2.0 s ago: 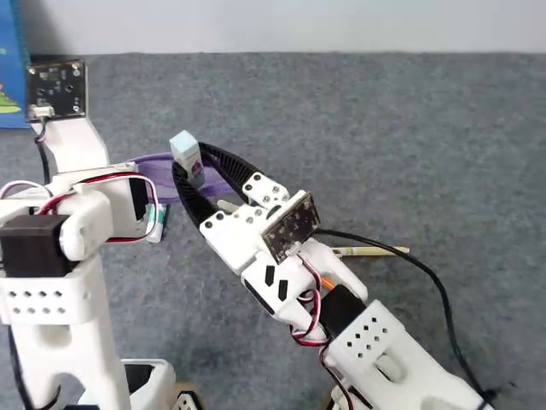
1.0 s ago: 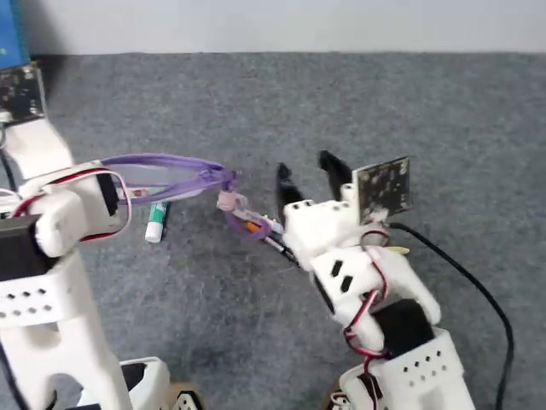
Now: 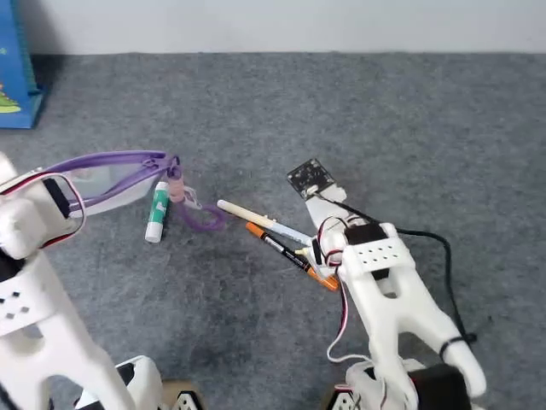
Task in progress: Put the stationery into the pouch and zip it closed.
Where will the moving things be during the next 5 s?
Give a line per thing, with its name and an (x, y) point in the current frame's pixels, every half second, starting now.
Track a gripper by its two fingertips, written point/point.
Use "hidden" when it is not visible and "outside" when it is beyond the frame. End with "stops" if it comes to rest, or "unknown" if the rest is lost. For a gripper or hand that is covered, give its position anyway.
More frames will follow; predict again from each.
translucent pouch with purple zipper: (107, 184) (107, 185) (108, 188) (125, 187) (152, 184) (173, 182) (174, 181) (175, 180) (173, 180) (171, 180) (145, 179)
pale yellow pen: (352, 251) (352, 251) (353, 269) (338, 256) (311, 216) (282, 181) (239, 162) (197, 144) hidden hidden hidden
green and white glue stick: (158, 212) (158, 212) (158, 212) (163, 212) (172, 212) (179, 213) (178, 213) (178, 213) (177, 213) (176, 213) (165, 212)
left gripper: (41, 198)/(47, 195) (41, 199)/(47, 196) (42, 200)/(48, 197) (58, 197)/(64, 194) (84, 190)/(90, 188) (104, 185)/(111, 184) (106, 185)/(113, 184) (107, 185)/(114, 184) (105, 185)/(112, 184) (103, 185)/(109, 184) (79, 190)/(86, 187)
right gripper: (319, 261)/(334, 238) (311, 258)/(319, 244) (312, 254)/(319, 245) (305, 231)/(316, 223) (287, 197)/(303, 188) (264, 166)/(284, 156) (223, 149)/(243, 137) (182, 131)/(202, 117) (220, 134)/(240, 123) (277, 142)/(298, 135) (304, 184)/(334, 180)

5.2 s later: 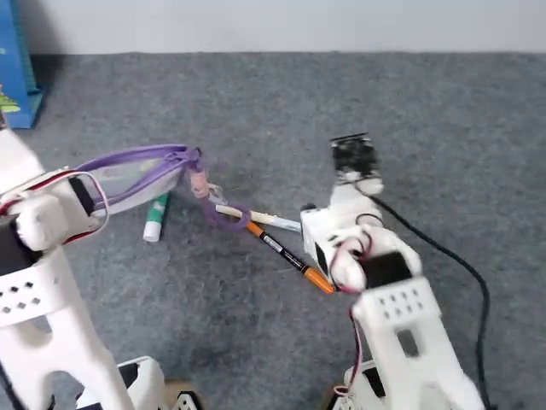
translucent pouch with purple zipper: (127, 179) (123, 179) (123, 179) (123, 179) (123, 179) (123, 181) (126, 190) (126, 190) (162, 188) (173, 189) (173, 189)
orange and black marker: (290, 257) (290, 257) (296, 254) (334, 268) (344, 272) hidden hidden (322, 256) (280, 222) (258, 164) (189, 133)
cream and pale blue pen: (265, 219) (265, 219) (274, 204) (296, 194) (301, 192) (301, 192) (301, 192) (301, 192) (301, 192) (301, 192) hidden
green and white glue stick: (158, 212) (153, 212) (153, 212) (153, 212) (153, 212) (154, 213) (161, 218) (160, 217) (166, 222) stops
left gripper: (65, 193)/(71, 190) (62, 194)/(68, 190) (63, 196)/(69, 193) (63, 196)/(69, 193) (63, 196)/(69, 193) (64, 197)/(70, 193) (67, 199)/(73, 196) (67, 199)/(73, 196) (96, 190)/(103, 189) (107, 190)/(113, 190) (107, 193)/(113, 192)
right gripper: (307, 209)/(343, 208) (279, 248)/(300, 229) (285, 240)/(301, 223) (320, 254)/(335, 241) (325, 255)/(340, 243) (311, 244)/(325, 233) (307, 234)/(316, 228) (301, 224)/(311, 218) (261, 202)/(274, 195) (251, 143)/(272, 135) (180, 114)/(200, 106)

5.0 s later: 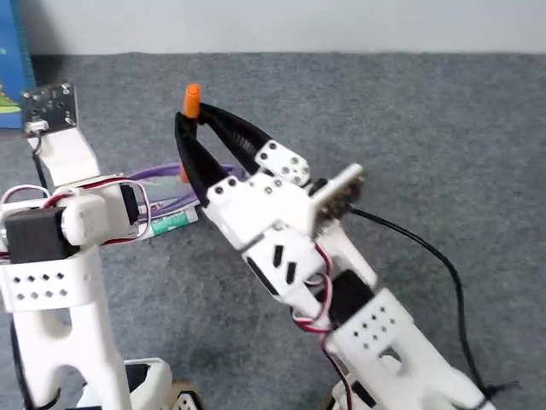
translucent pouch with purple zipper: (173, 189) (171, 190) (164, 191) (157, 192) stops
orange and black marker: (189, 133) (176, 151) hidden hidden hidden hidden hidden hidden hidden hidden hidden
cream and pale blue pen: hidden (301, 192) (301, 192) (301, 192) hidden hidden hidden (305, 200) (294, 222) (283, 241) (266, 231)
left gripper: (107, 193)/(113, 192) (107, 193)/(113, 192) (99, 194)/(106, 193) (91, 195)/(98, 194) stops
right gripper: (180, 114)/(200, 106) (165, 129)/(183, 123) (220, 155)/(244, 149) (274, 181)/(305, 174) (287, 184)/(316, 176) (276, 174)/(297, 164) (282, 170)/(292, 164) (284, 167)/(293, 162) (267, 178)/(280, 171) (250, 185)/(267, 177) (238, 171)/(258, 163)

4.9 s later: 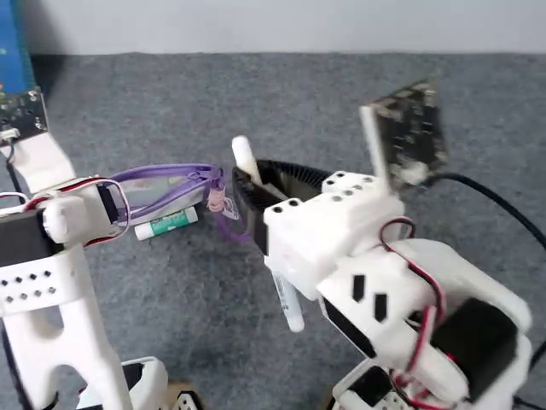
translucent pouch with purple zipper: (154, 194) (154, 194) (154, 194) (154, 194) (155, 194) (156, 194) (157, 196) (158, 199) (140, 201) (115, 204) (64, 219)
cream and pale blue pen: (268, 233) (258, 225) (211, 204) (184, 172) (176, 136) (170, 115) (171, 153) (171, 191) hidden hidden hidden
left gripper: (88, 197)/(95, 196) (88, 197)/(95, 196) (88, 197)/(95, 196) (88, 198)/(95, 196) (90, 198)/(96, 196) (90, 198)/(97, 197) (90, 199)/(97, 197) (90, 199)/(97, 197) (72, 201)/(78, 199) (48, 205)/(54, 202) (9, 225)/(13, 221)
right gripper: (237, 170)/(258, 162) (240, 175)/(259, 165) (197, 165)/(218, 152) (170, 133)/(192, 122) (162, 91)/(181, 82) (158, 69)/(175, 61) (165, 125)/(185, 116) (172, 182)/(195, 171) (205, 208)/(245, 191) (245, 225)/(302, 204) (241, 239)/(283, 218)

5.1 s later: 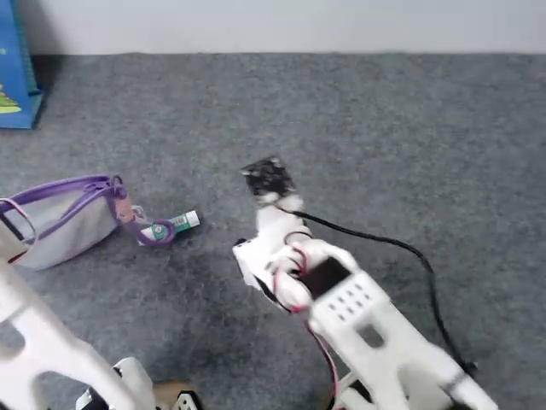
translucent pouch with purple zipper: (53, 222) (44, 225) (44, 225) (43, 225) (42, 225) (92, 203) (177, 195) (174, 199) (172, 201) stops
green and white glue stick: (168, 228) (167, 227) (167, 227) (183, 230) (198, 232) (262, 224) (309, 235) (318, 253) (328, 272) hidden hidden
left gripper: (0, 230)/(4, 225) (0, 237)/(3, 232) (0, 237)/(3, 232) (0, 237)/(2, 233) (0, 238)/(2, 234) (32, 205)/(38, 202) (113, 182)/(119, 181) (109, 190)/(116, 189) (106, 193)/(113, 192) stops
right gripper: (239, 243)/(277, 221) (188, 244)/(207, 216) (168, 241)/(177, 214) (184, 242)/(192, 220) (200, 243)/(208, 227) (274, 243)/(286, 230) (317, 261)/(332, 251) (321, 272)/(336, 262) (318, 272)/(334, 261) (314, 260)/(330, 250) (311, 249)/(326, 238)

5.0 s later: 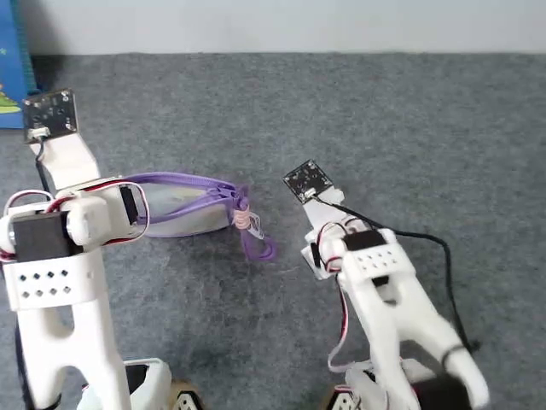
green and white glue stick: hidden hidden (265, 193) (207, 175) (167, 167) hidden hidden hidden hidden hidden hidden
right gripper: (311, 249)/(326, 238) (284, 213)/(307, 200) (245, 185)/(272, 170) (186, 167)/(215, 153) (147, 159)/(176, 143) (174, 166)/(205, 142) (220, 195)/(244, 180) (241, 223)/(264, 213) (233, 220)/(255, 210) (235, 217)/(255, 208) (253, 222)/(272, 217)

